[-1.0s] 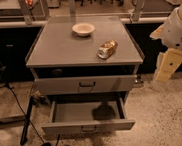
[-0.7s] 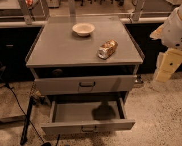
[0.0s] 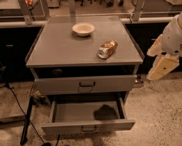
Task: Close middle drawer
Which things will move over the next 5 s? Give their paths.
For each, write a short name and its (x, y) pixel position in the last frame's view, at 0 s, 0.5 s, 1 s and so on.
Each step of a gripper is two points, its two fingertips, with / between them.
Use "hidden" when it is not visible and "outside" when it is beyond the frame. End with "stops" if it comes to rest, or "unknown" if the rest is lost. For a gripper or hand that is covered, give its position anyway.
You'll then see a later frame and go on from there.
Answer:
robot gripper: (147, 54)/(149, 78) (141, 81)/(141, 86) (135, 101)/(135, 104) (134, 104)/(134, 108) (130, 114)/(129, 117) (124, 126)/(124, 128) (121, 132)/(121, 135) (121, 133)/(120, 136) (119, 132)/(118, 135) (118, 133)/(117, 136) (116, 136)/(115, 139)

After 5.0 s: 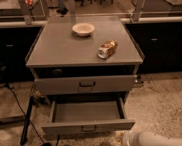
gray drawer with black handle: (88, 114) (88, 114) (88, 114) (88, 114) (88, 112) (88, 109) (87, 105) (87, 102) (87, 98) stops
robot gripper: (116, 136)/(115, 139) (115, 135)/(114, 138) (113, 134)/(113, 136) (111, 130)/(111, 132) (109, 126)/(108, 128) (107, 122)/(106, 124) (106, 116)/(105, 118) (105, 111)/(104, 113) (105, 107)/(104, 109) (105, 107)/(104, 109) (105, 108)/(104, 110)

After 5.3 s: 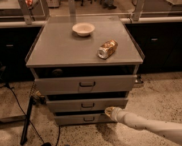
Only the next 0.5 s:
robot gripper: (106, 109)/(105, 111) (113, 109)/(113, 111)

